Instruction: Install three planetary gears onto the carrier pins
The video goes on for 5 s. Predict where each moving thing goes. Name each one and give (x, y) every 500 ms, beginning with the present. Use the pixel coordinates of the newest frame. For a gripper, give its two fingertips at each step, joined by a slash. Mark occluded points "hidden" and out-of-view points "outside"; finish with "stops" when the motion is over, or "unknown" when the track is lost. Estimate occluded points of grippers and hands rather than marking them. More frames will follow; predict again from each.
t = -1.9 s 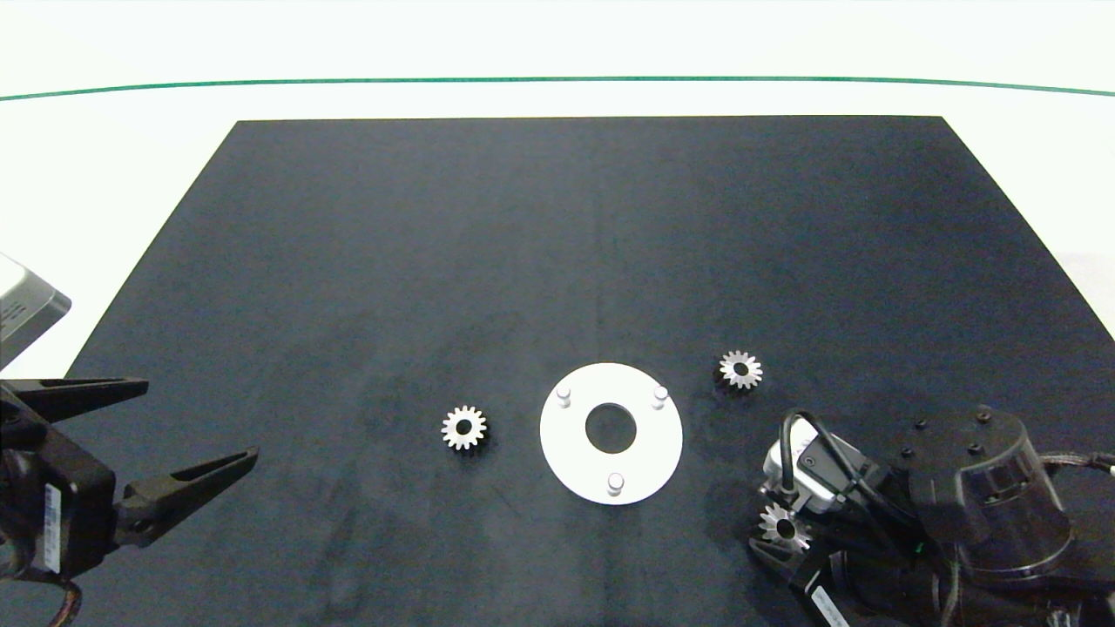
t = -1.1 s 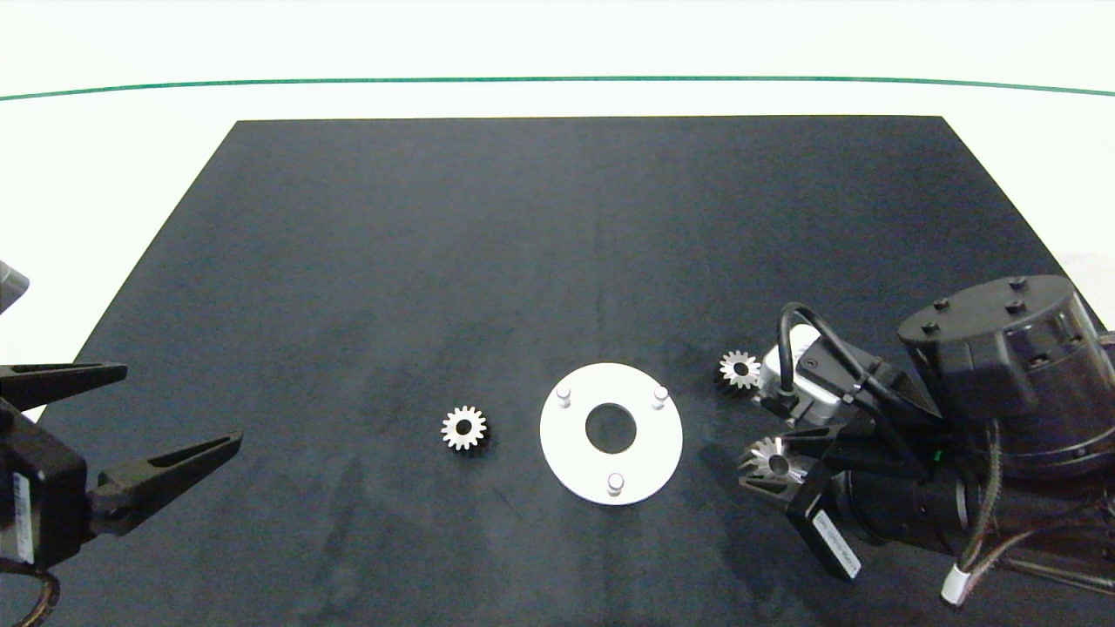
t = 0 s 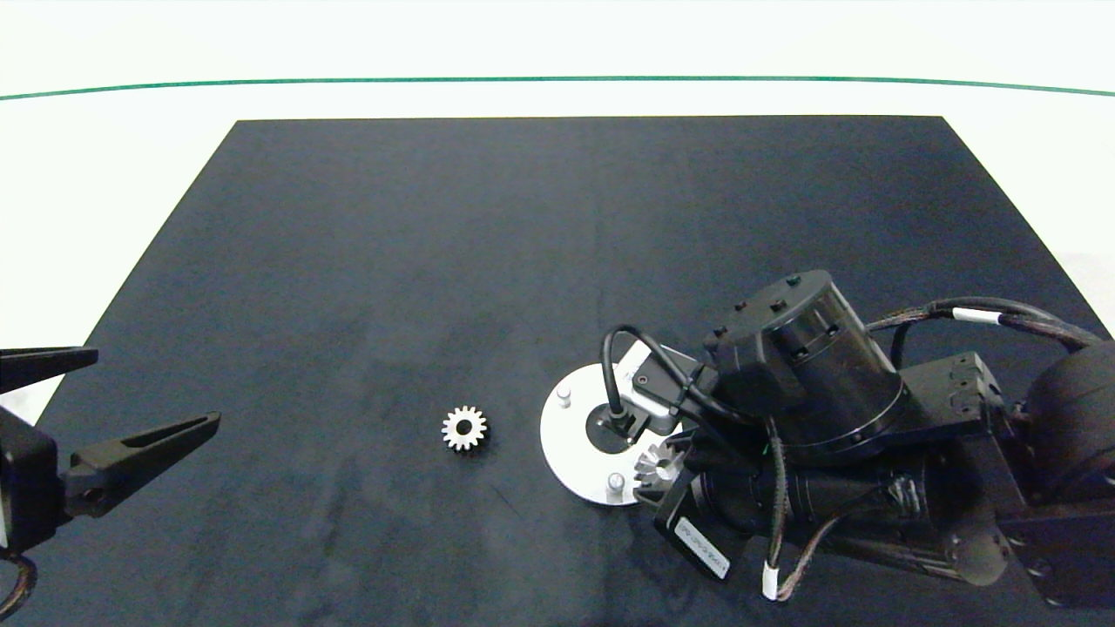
small silver gear: (659, 470) (639, 465) (633, 469) (624, 473) (619, 476) stops
robot's left gripper: (87, 355)/(213, 415) (84, 353)/(211, 414) (83, 353)/(210, 414) (81, 351)/(208, 412) (79, 351)/(206, 412) (76, 349)/(204, 410) (76, 349)/(204, 410) (72, 348)/(202, 408) (45, 334)/(181, 394) (44, 343)/(179, 405) (24, 336)/(164, 399)
robot's right gripper: (649, 469)/(655, 461) (629, 462)/(634, 454) (621, 470)/(626, 461) (610, 472)/(615, 463) (608, 476)/(613, 468) (607, 479)/(612, 471) (580, 527)/(636, 429) (581, 527)/(638, 428) (650, 480)/(716, 379) (790, 376)/(871, 309) (784, 388)/(861, 331)

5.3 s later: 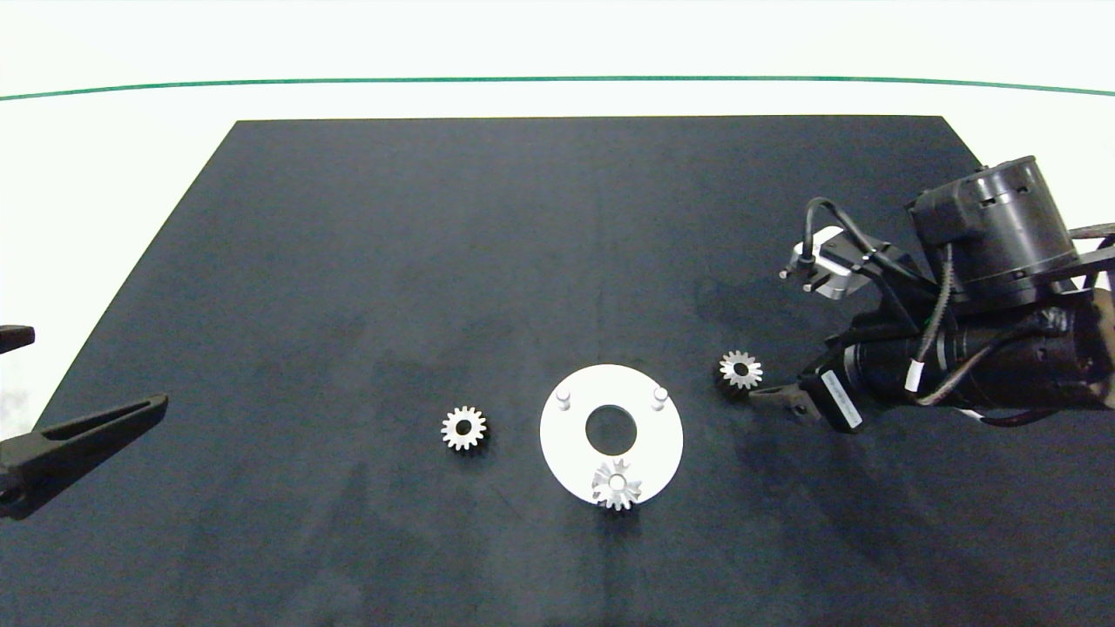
robot's right gripper: (756, 392)/(828, 339) (723, 390)/(791, 340) (713, 387)/(776, 340) (712, 387)/(765, 348) (713, 381)/(755, 350) (716, 380)/(748, 356) (719, 375)/(741, 359) (724, 371)/(735, 362) (728, 366)/(731, 363) (731, 361)/(732, 360) (718, 357)/(718, 356)

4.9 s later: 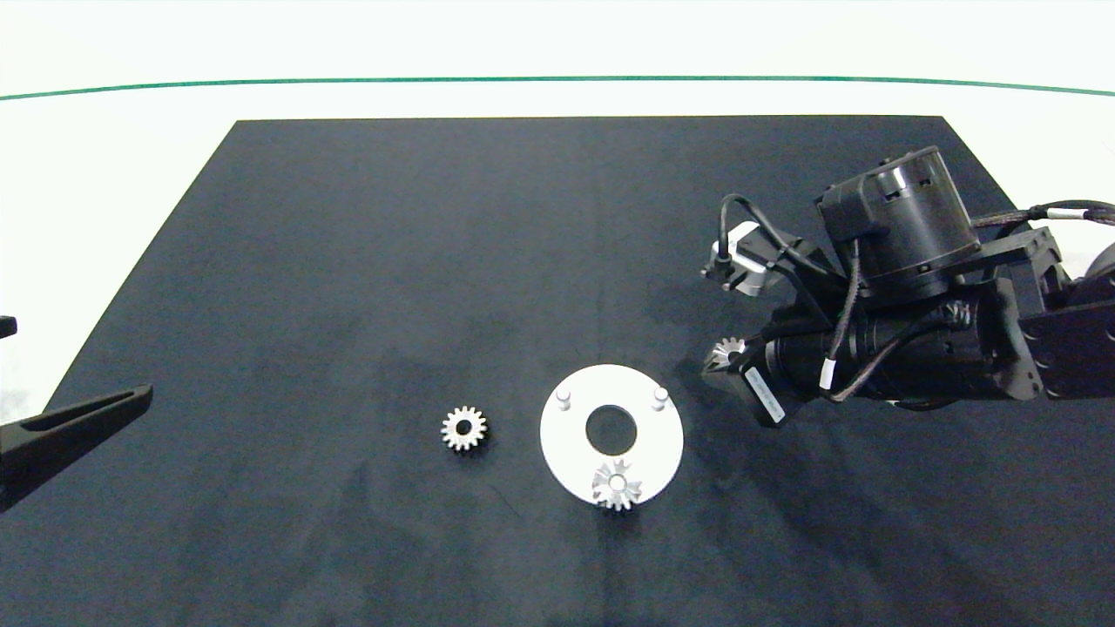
small silver gear: (728, 359) (695, 367) (672, 383) (671, 383) (667, 385) (662, 387) (661, 391) stops
robot's left gripper: (1, 324)/(145, 388) outside/(144, 387) outside/(138, 384) outside/(134, 381) outside/(131, 378) outside/(129, 377) outside/(128, 377) outside/(127, 377) outside/(127, 377) (72, 362)/(200, 422) (201, 404)/(300, 473)
robot's right gripper: (722, 357)/(723, 357) (690, 364)/(690, 363) (666, 380)/(667, 379) (665, 378)/(665, 378) (660, 380)/(661, 379) (656, 383)/(657, 382) (622, 420)/(685, 354) (619, 417)/(683, 351) (649, 426)/(717, 352) (943, 518)/(1025, 416) outside/(1078, 527)

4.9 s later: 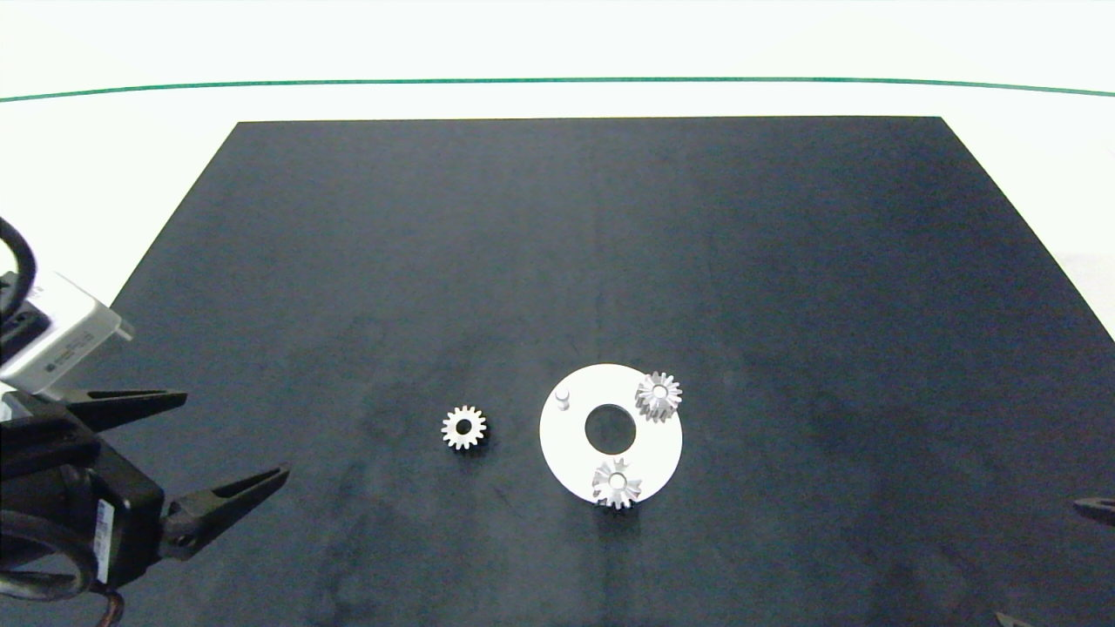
robot's left gripper: (176, 396)/(280, 464) (282, 404)/(373, 471) (370, 402)/(457, 465) (412, 405)/(492, 463) (429, 408)/(501, 462) (438, 408)/(498, 452) (440, 410)/(489, 444) (444, 413)/(480, 439) (449, 417)/(474, 434) (455, 423)/(468, 433) (459, 427)/(462, 430)
robot's right gripper: (1003, 615)/(1083, 503) outside/(1073, 542) outside/(1069, 548) outside/(1055, 554) outside/(1052, 558) outside/(1051, 560) outside/(1050, 560) outside/(1047, 561) outside/(1042, 563) stops

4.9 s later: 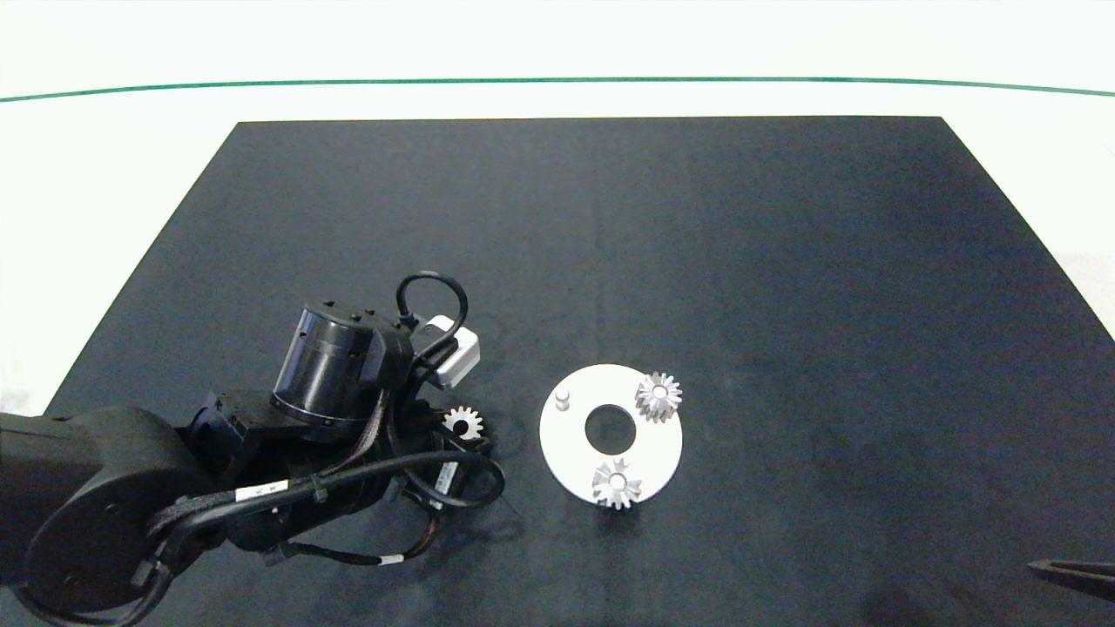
small silver gear: (462, 430) (472, 411) (494, 397) (524, 389) (548, 392) (561, 393) (560, 392) (559, 391) (562, 388) (566, 390) (568, 396)
robot's left gripper: (458, 427)/(463, 430) (463, 419)/(463, 420) (501, 384)/(502, 385) (522, 386)/(523, 386) (545, 388)/(546, 388) (561, 385)/(562, 385) (561, 386)/(562, 386) (558, 388)/(559, 388) (561, 386)/(562, 387) (566, 389)/(567, 389) (526, 362)/(606, 419)
robot's right gripper: outside/(1036, 566) outside/(1034, 565) outside/(1041, 560) outside/(1052, 553) outside/(1056, 551) stops

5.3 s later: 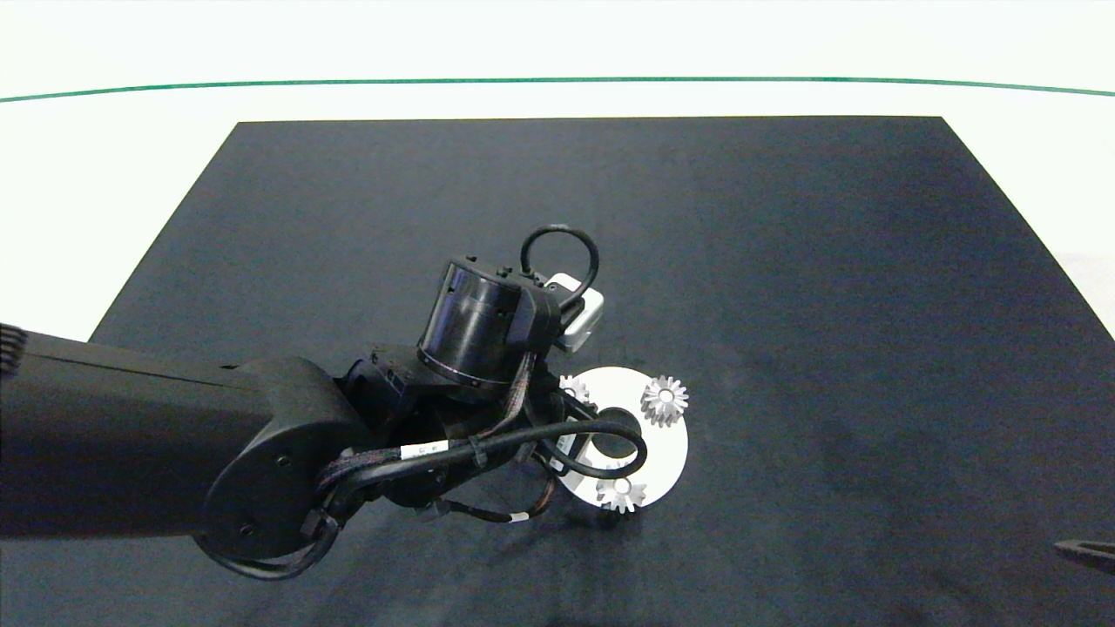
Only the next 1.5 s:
robot's left gripper: (526, 362)/(606, 418) (506, 355)/(587, 412) (377, 373)/(465, 438) (42, 426)/(185, 479)
robot's right gripper: outside/(1064, 546) outside/(1065, 544) outside/(1079, 528) (1108, 617)/outside

